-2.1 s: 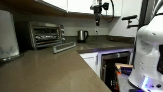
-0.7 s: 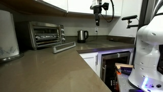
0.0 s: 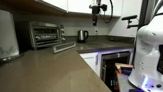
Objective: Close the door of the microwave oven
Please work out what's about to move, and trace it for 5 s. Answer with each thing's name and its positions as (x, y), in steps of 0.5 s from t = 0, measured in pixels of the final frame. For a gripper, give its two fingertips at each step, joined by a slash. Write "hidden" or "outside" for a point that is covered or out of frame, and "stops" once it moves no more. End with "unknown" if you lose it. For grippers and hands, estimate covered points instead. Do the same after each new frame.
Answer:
gripper: (95, 26)/(94, 26) (93, 26)/(92, 26) (76, 29)/(74, 30) (74, 32)/(74, 32) (76, 31)/(75, 30) (71, 40)/(70, 39) (72, 45)/(70, 44) (73, 47)/(69, 46) (72, 47)/(68, 48) (70, 47)/(66, 49) (70, 45)/(66, 49)

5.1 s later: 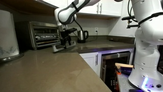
glass oven door with silver handle: (58, 45) (58, 46) (58, 46) (58, 46) (58, 46) (58, 46) (58, 46) (57, 44) (57, 41) (57, 41) (56, 39)
gripper: (70, 45)/(66, 49) (71, 42)/(67, 46) (72, 37)/(68, 41) (72, 38)/(68, 41) (70, 42)/(66, 43) (70, 46)/(65, 46) (70, 46)/(66, 47) (70, 43)/(65, 45) (69, 38)/(64, 41) (68, 37)/(64, 40) (67, 35)/(63, 37)

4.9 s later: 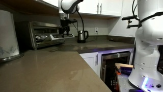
glass oven door with silver handle: (56, 40) (54, 37) (53, 36) (52, 35) (51, 35) (51, 35) stops
gripper: (68, 36)/(63, 38) (67, 32)/(63, 34) (66, 31)/(62, 33) (65, 28)/(60, 30) (65, 23)/(60, 27) (64, 21)/(60, 24) (64, 20)/(60, 23) (65, 22)/(61, 24) (66, 23)/(61, 24) (66, 29)/(62, 29) (65, 29)/(61, 31)

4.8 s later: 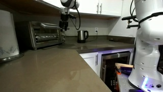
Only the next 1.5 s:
glass oven door with silver handle: (51, 35) (49, 34) stops
gripper: (66, 31)/(62, 32) (64, 26)/(61, 29) (62, 26)/(58, 27) (67, 23)/(64, 23)

